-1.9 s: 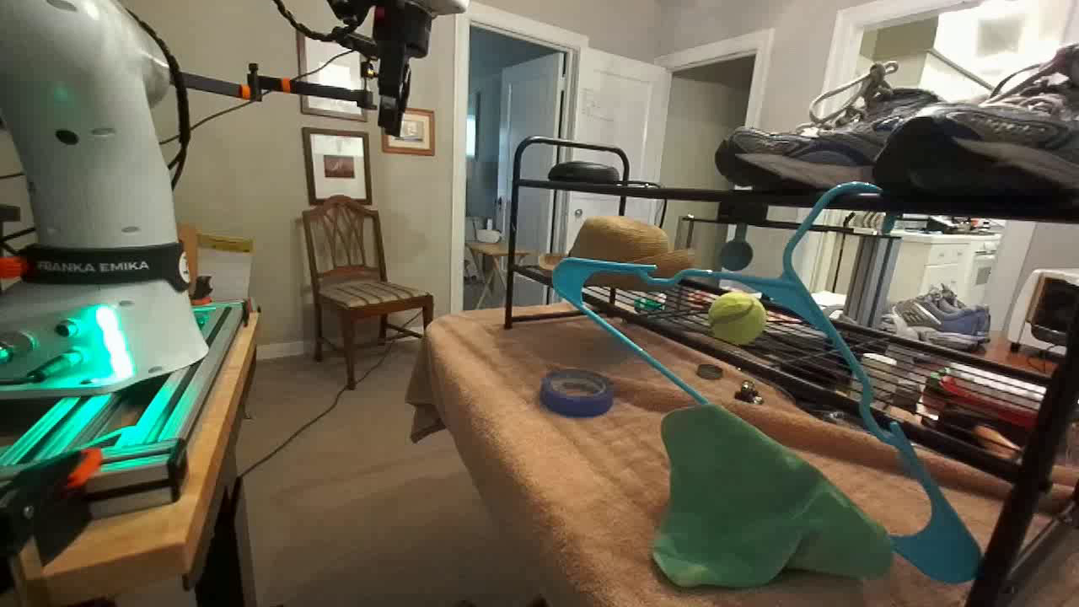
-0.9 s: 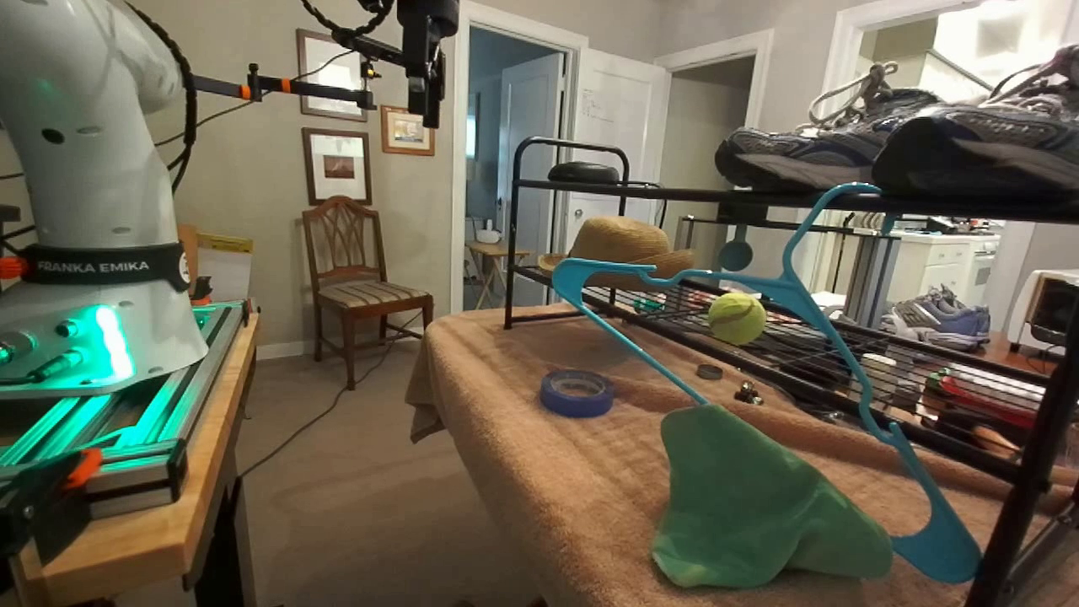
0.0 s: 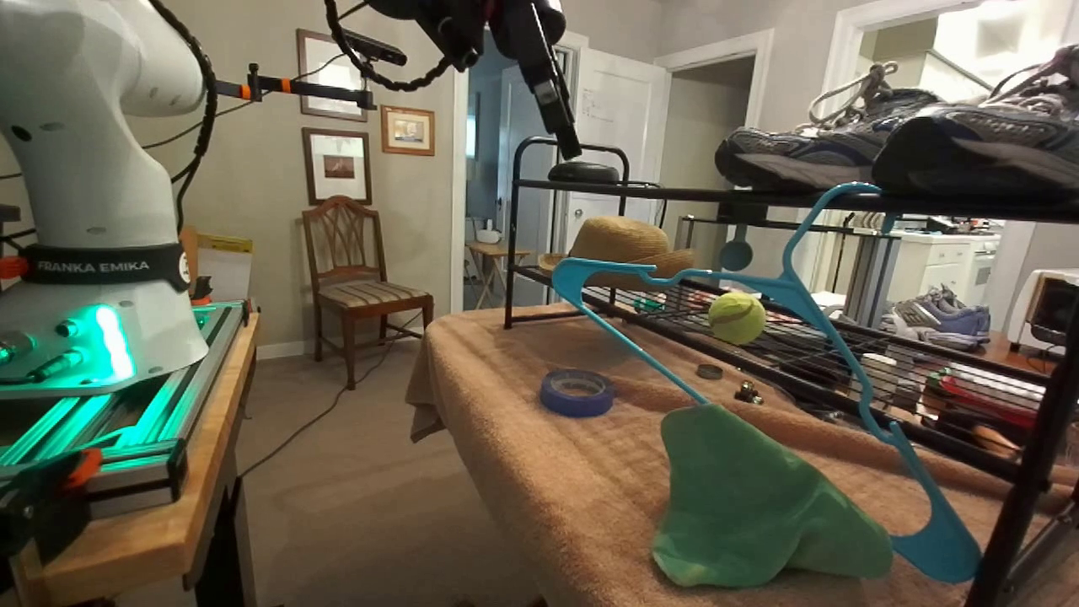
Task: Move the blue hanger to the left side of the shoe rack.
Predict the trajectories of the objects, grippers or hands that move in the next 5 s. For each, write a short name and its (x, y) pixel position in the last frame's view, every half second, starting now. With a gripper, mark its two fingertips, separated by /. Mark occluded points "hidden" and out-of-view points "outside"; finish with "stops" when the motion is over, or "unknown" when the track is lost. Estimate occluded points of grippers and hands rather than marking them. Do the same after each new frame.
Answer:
blue plastic hanger: (776, 374) (776, 374) (776, 374) (776, 374) (776, 374) (776, 374) (776, 374) (748, 366) (746, 360) (739, 339) (740, 322)
gripper: (560, 129)/(572, 156) (617, 154)/(627, 183) (623, 151)/(631, 180) (676, 180)/(681, 204) (750, 221)/(732, 243) (813, 252)/(783, 269) (822, 292)/(804, 297) (812, 302)/(809, 303) (803, 293)/(800, 293) (788, 272)/(786, 272) (801, 243)/(799, 243)

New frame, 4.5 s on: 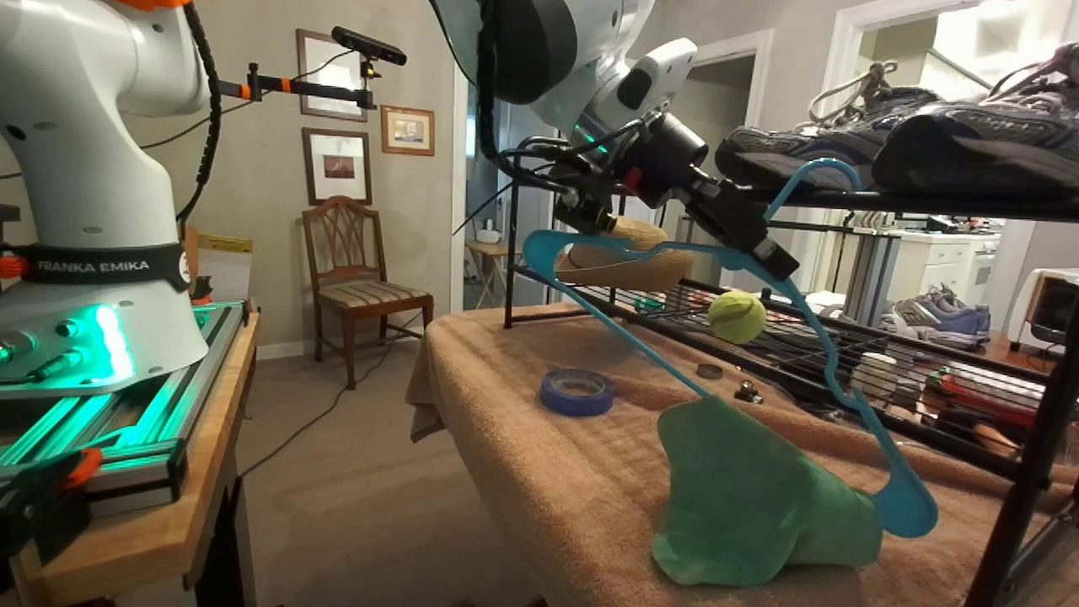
blue plastic hanger: (738, 341) (740, 323) (741, 306) (725, 289) (642, 274) (567, 259) (529, 249) (497, 240) (488, 234) (489, 234) (510, 234)
green cloth: (752, 497) (762, 512) (771, 528) (779, 540) stops
gripper: (789, 273)/(786, 273) (799, 247)/(797, 247) (810, 216)/(809, 217) (765, 231)/(765, 231) (681, 216)/(682, 217) (596, 216)/(597, 217) (550, 208)/(552, 209) (534, 204)/(536, 204) (532, 200)/(532, 201) (539, 198)/(538, 199) (562, 192)/(561, 194)

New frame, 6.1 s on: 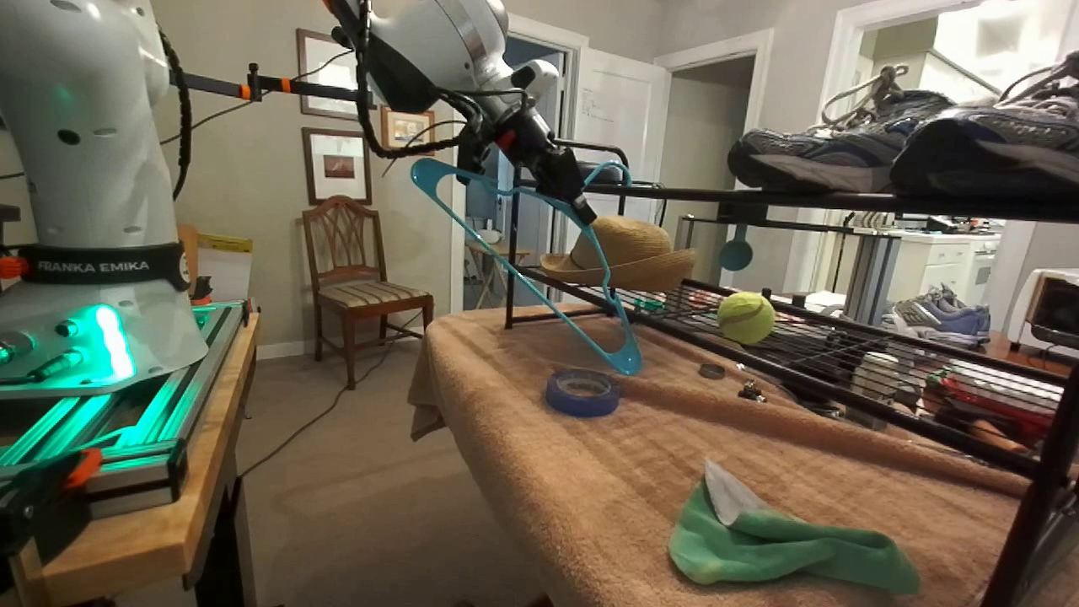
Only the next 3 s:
blue plastic hanger: (536, 260) (551, 271) (566, 283) (578, 292) stops
gripper: (591, 221)/(589, 223) (598, 213)/(587, 225) (587, 191)/(570, 212) (559, 169)/(545, 193) (530, 129)/(513, 153) (518, 42)/(492, 76) (519, 38)/(493, 73)

